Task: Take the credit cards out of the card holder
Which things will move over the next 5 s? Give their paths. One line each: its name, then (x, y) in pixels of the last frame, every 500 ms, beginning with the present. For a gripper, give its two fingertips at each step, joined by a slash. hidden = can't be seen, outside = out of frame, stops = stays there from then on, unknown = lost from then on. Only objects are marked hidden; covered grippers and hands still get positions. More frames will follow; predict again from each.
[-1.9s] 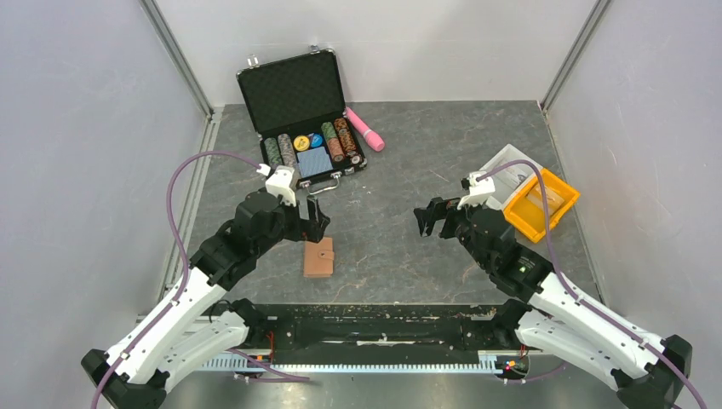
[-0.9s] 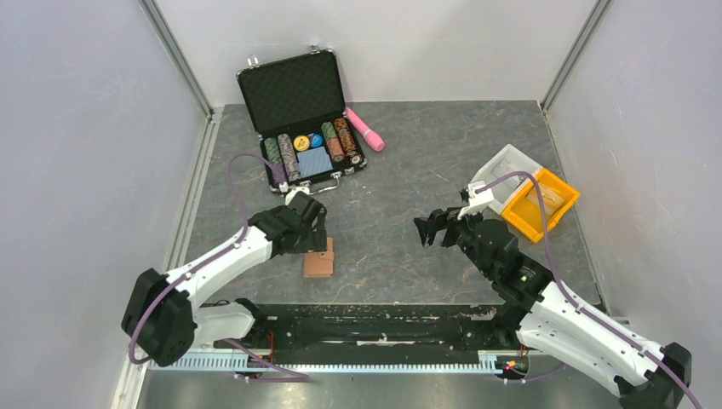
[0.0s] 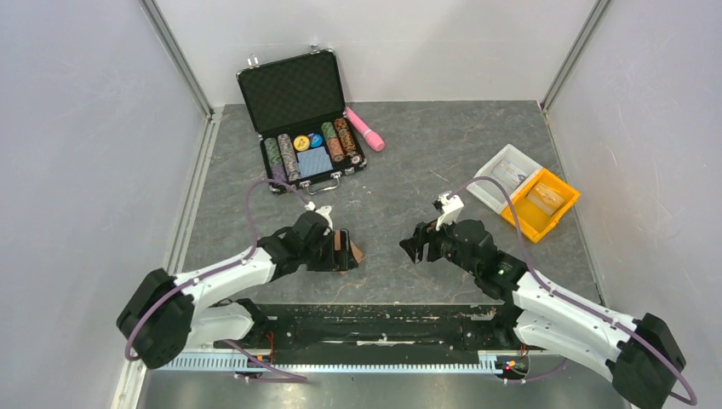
brown leather card holder: (345, 254) (343, 253) (342, 252) (340, 252) (339, 251) (351, 253) (366, 257) (382, 261) stops
robot's left gripper: (332, 264)/(356, 263) (281, 231)/(311, 226) (252, 236)/(282, 228) (252, 236)/(282, 229) (258, 237)/(289, 231) (294, 254)/(321, 251) (317, 265)/(342, 262) (335, 268)/(357, 265) (336, 260)/(357, 257) (331, 265)/(353, 262) (334, 267)/(354, 263)
robot's right gripper: (400, 242)/(418, 233) (368, 253)/(380, 246) (336, 246)/(345, 241) (340, 246)/(348, 242) (349, 244)/(349, 244) (364, 249)/(364, 249) (393, 257)/(393, 257) (398, 256)/(405, 252) (379, 264)/(383, 262) (392, 255)/(398, 253) (395, 259)/(402, 257)

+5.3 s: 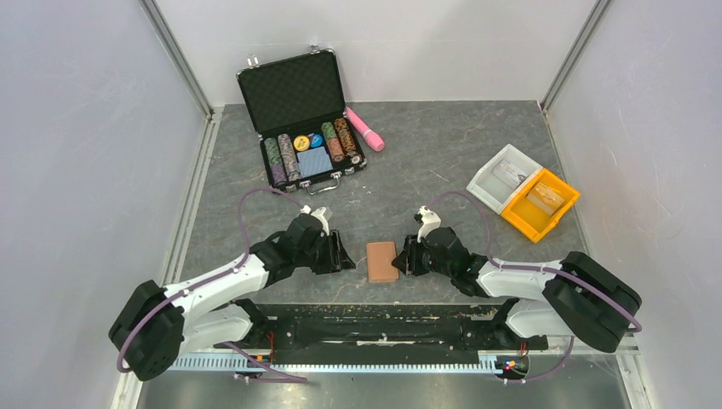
robot's left gripper: (343, 267)/(354, 265) (355, 269)/(361, 268) (360, 270)/(365, 270) (361, 271)/(366, 270) (348, 262)/(366, 259) (334, 258)/(357, 255) (331, 262)/(353, 259) (330, 263)/(354, 260) (342, 257)/(364, 255) (350, 261)/(358, 260) (347, 266)/(352, 266)
robot's right gripper: (393, 262)/(398, 260) (389, 263)/(394, 261) (383, 262)/(387, 261) (380, 260)/(381, 260) (396, 257)/(396, 257) (408, 250)/(408, 250) (384, 255)/(386, 254) (367, 269)/(373, 266) (365, 272)/(372, 268) (375, 257)/(385, 251) (390, 258)/(406, 251)

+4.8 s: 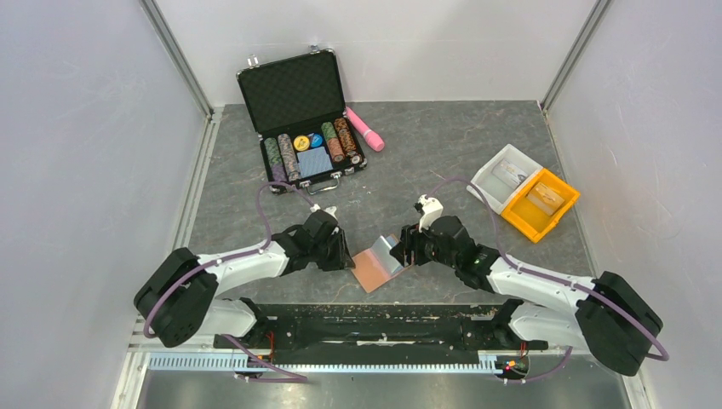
robot's right gripper: (391, 251)/(405, 245) (389, 262)/(407, 255) (388, 265)/(401, 258) (386, 265)/(392, 262) (382, 266)/(387, 263) (376, 274)/(381, 271) (376, 276)/(382, 272) (375, 276)/(382, 271) (376, 274)/(381, 270) (383, 269)/(389, 266) (384, 271)/(390, 268)

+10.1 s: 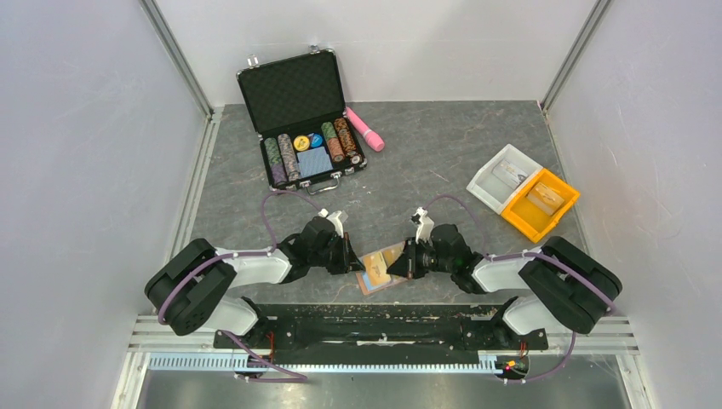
orange credit card: (379, 268) (387, 262) (396, 257) (399, 257) (399, 259) (402, 259) (403, 257) (404, 254) (401, 250) (391, 261) (389, 264)
robot's left gripper: (364, 268)/(364, 268) (365, 267)/(365, 267) (363, 267)/(366, 266) (359, 250)/(376, 250) (364, 245)/(381, 247) (376, 254)/(381, 255) (390, 256)/(391, 256) (390, 257)/(394, 257) (380, 250)/(396, 251) (368, 251)/(384, 255) (378, 258)/(383, 259)
robot's right gripper: (387, 270)/(387, 270) (398, 263)/(398, 263) (410, 255)/(410, 255) (412, 255)/(412, 255) (408, 256)/(409, 256) (418, 256)/(425, 255) (415, 263)/(421, 263) (417, 262)/(417, 262) (415, 253)/(415, 253) (406, 262)/(406, 262) (404, 265)/(404, 265)

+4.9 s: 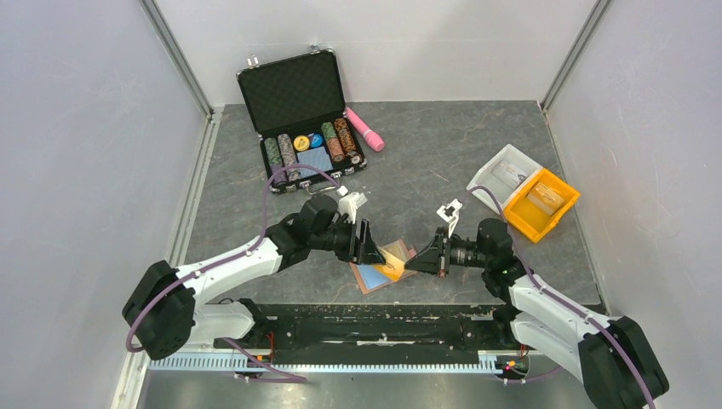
orange credit card: (389, 264) (389, 264) (390, 256) (389, 247) (388, 247) (389, 247) (406, 219) (442, 179) (512, 182) (550, 188) (553, 189)
robot's left gripper: (373, 257)/(384, 261) (385, 258)/(385, 258) (386, 250)/(386, 250) (383, 240)/(383, 240) (383, 242)/(383, 242) (384, 241)/(384, 241) (372, 244)/(388, 243) (344, 235)/(368, 239) (311, 238)/(339, 247) stops
robot's right gripper: (405, 265)/(405, 265) (405, 264)/(406, 262) (405, 255)/(406, 253) (405, 259)/(407, 257) (405, 256)/(406, 253) (402, 252)/(403, 249) (403, 235)/(403, 235) (450, 182)/(450, 182) (517, 180)/(517, 180) (557, 190)/(557, 190) (558, 193)/(558, 193)

